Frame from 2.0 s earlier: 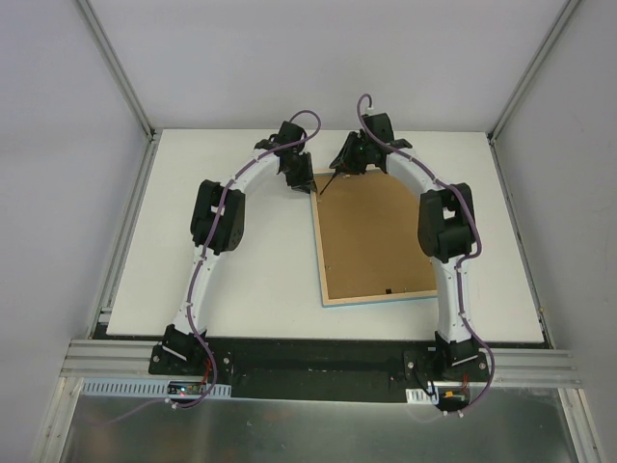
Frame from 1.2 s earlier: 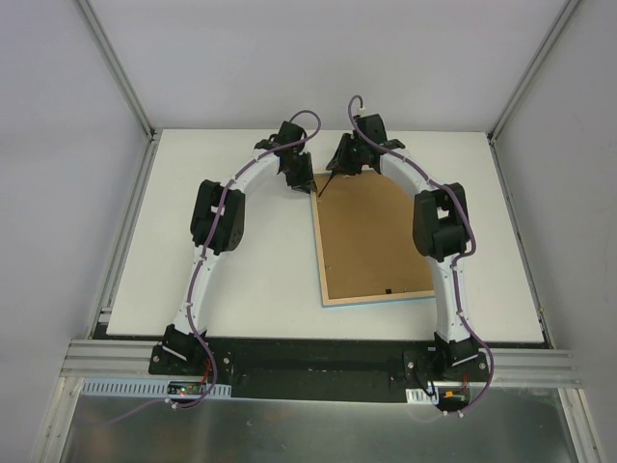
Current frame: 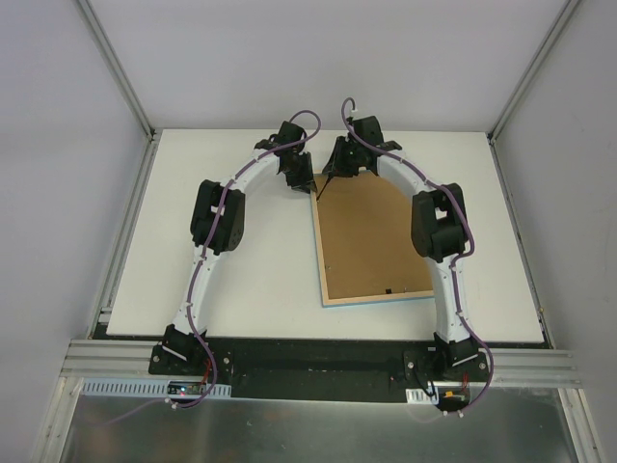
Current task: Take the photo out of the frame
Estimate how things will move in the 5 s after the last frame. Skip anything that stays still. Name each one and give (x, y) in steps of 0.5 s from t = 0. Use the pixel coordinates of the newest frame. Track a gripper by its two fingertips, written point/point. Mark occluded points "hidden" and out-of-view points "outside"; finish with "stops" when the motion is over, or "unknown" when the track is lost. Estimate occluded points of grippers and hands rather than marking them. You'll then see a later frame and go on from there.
red-handled screwdriver: (329, 179) (329, 179) (329, 179) (328, 180) (327, 181) (327, 182) (329, 177) (331, 171) (341, 163) (337, 169) (332, 172)
robot's right gripper: (324, 173)/(329, 174) (324, 174)/(328, 175) (323, 175)/(328, 176) (322, 175)/(326, 176) (320, 177)/(324, 177) (319, 179)/(323, 178) (315, 187)/(318, 186) (321, 168)/(324, 167) (335, 158)/(339, 158) (330, 163)/(334, 163) (325, 168)/(330, 168)

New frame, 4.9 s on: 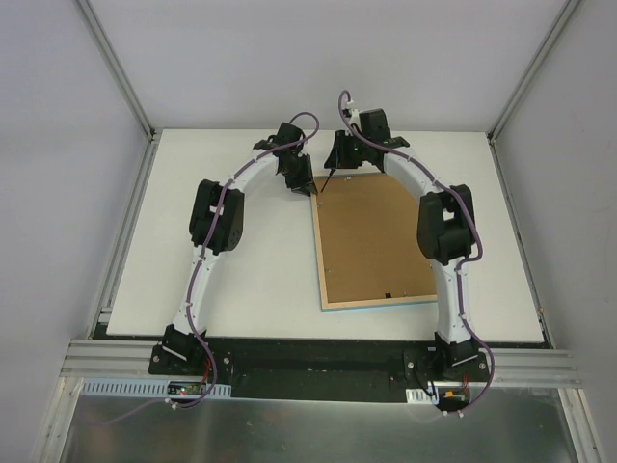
wooden picture frame: (373, 238) (373, 238) (373, 238) (373, 238) (373, 238) (373, 238) (353, 227) (348, 223) stops
red-handled screwdriver: (333, 171) (330, 175) (328, 178) (328, 181) (336, 182) (346, 182) (376, 202) (391, 225) (382, 234) (379, 221) (376, 209)
robot's left gripper: (310, 196)/(314, 195) (310, 196)/(314, 195) (310, 196)/(314, 195) (310, 196)/(314, 195) (310, 196)/(314, 195) (308, 195)/(312, 194) (293, 184)/(297, 183) (277, 164)/(297, 161) (274, 183)/(291, 198) (302, 196)/(317, 215) (329, 210)/(341, 220)
robot's right gripper: (326, 166)/(330, 166) (323, 170)/(328, 170) (321, 174)/(325, 174) (321, 178)/(325, 177) (323, 182)/(327, 182) (336, 179)/(340, 179) (367, 197)/(370, 195) (381, 221)/(384, 217) (373, 226)/(376, 223) (368, 214)/(371, 212) (371, 199)/(374, 200)

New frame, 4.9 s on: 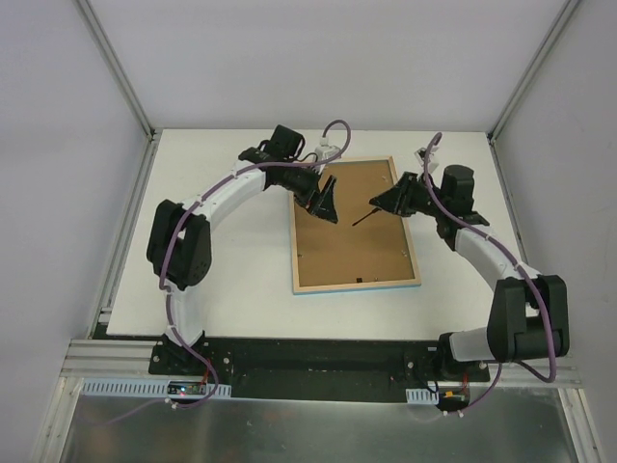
red-handled screwdriver: (376, 209) (373, 207) (369, 210) (368, 211) (368, 216) (366, 220) (364, 221) (357, 218) (347, 215) (339, 215) (335, 219)
robot's left gripper: (327, 210)/(339, 220) (344, 223)/(354, 231) (349, 227)/(354, 231) (354, 232)/(354, 232) (353, 235)/(353, 235) (349, 237)/(350, 238) (348, 237)/(349, 238) (338, 221)/(350, 233) (263, 192)/(287, 198) (267, 211)/(291, 212) (281, 215)/(302, 217)
robot's right gripper: (371, 200)/(374, 200) (367, 197)/(369, 199) (362, 202)/(363, 204) (358, 202)/(359, 203) (360, 211)/(362, 212) (359, 222)/(362, 222) (358, 221)/(361, 222) (360, 221)/(362, 221) (356, 219)/(359, 216) (333, 217)/(335, 213) (331, 223)/(333, 218)

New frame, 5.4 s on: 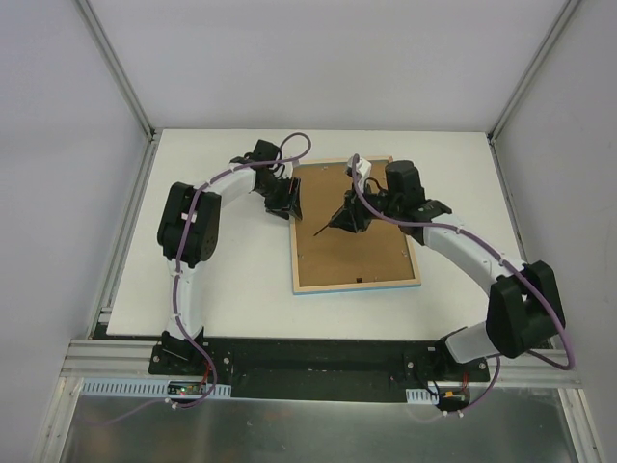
red-handled screwdriver: (334, 222) (329, 225) (323, 230) (318, 234) (316, 238) (313, 238) (311, 239) (311, 240) (313, 239) stops
robot's right gripper: (329, 223)/(332, 219) (326, 224)/(329, 221) (319, 227)/(322, 224) (314, 234)/(318, 232) (312, 236)/(316, 234) (308, 240)/(312, 237) (307, 240)/(311, 237) (307, 242)/(310, 239) (309, 239)/(312, 236) (314, 233)/(318, 230) (310, 236)/(314, 234)

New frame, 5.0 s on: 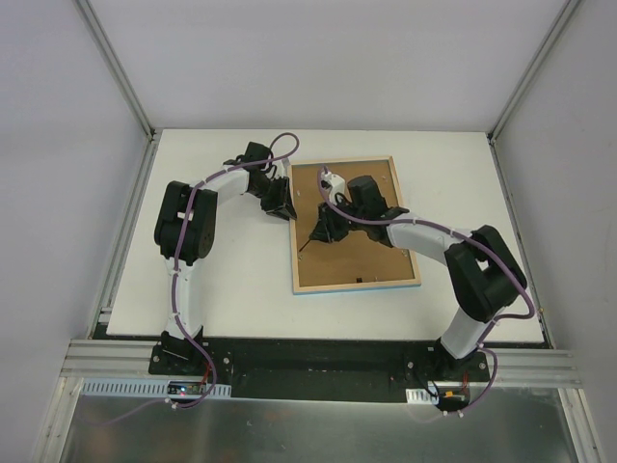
wooden picture frame: (348, 223) (348, 223) (348, 223) (348, 223) (348, 223) (348, 223) (342, 222) (327, 218) stops
red-handled screwdriver: (314, 236) (313, 239) (312, 240) (312, 239) (314, 236) (316, 234) (357, 223) (388, 251) (391, 245) (392, 241) (392, 240)
robot's left gripper: (292, 218)/(296, 217) (291, 218)/(295, 217) (291, 218)/(295, 217) (291, 218)/(295, 217) (291, 218)/(295, 217) (291, 218)/(295, 217) (285, 215)/(289, 214) (263, 196)/(275, 199) (257, 205)/(276, 211) (261, 215)/(275, 219) (272, 218)/(275, 219)
robot's right gripper: (310, 237)/(313, 234) (308, 240)/(312, 237) (308, 240)/(311, 238) (308, 242)/(311, 240) (308, 243)/(312, 240) (310, 235)/(313, 231) (352, 219)/(355, 214) (381, 260)/(384, 255) (385, 244)/(389, 240) stops

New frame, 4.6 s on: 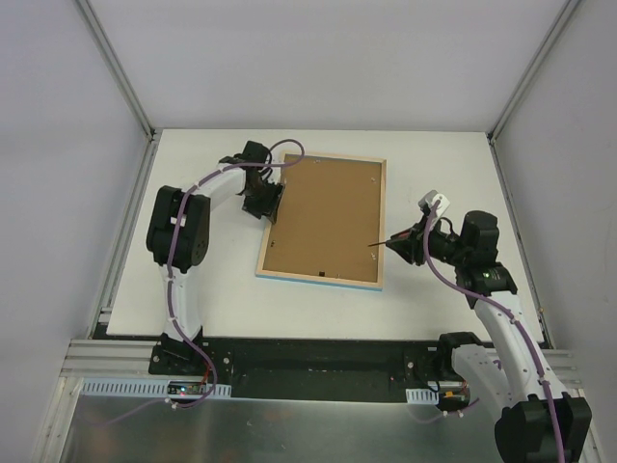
wooden picture frame: (327, 218) (331, 220) (353, 224) (357, 222) (357, 222) (356, 218) (354, 212) (353, 206) stops
robot's left gripper: (262, 217)/(274, 221) (274, 218)/(277, 220) (299, 208)/(302, 209) (296, 196)/(311, 206) (282, 210)/(297, 220) (272, 228)/(284, 237) (275, 230)/(279, 233) (267, 197)/(275, 203) (261, 187)/(278, 197) (277, 217)/(293, 221) (278, 222)/(294, 224)

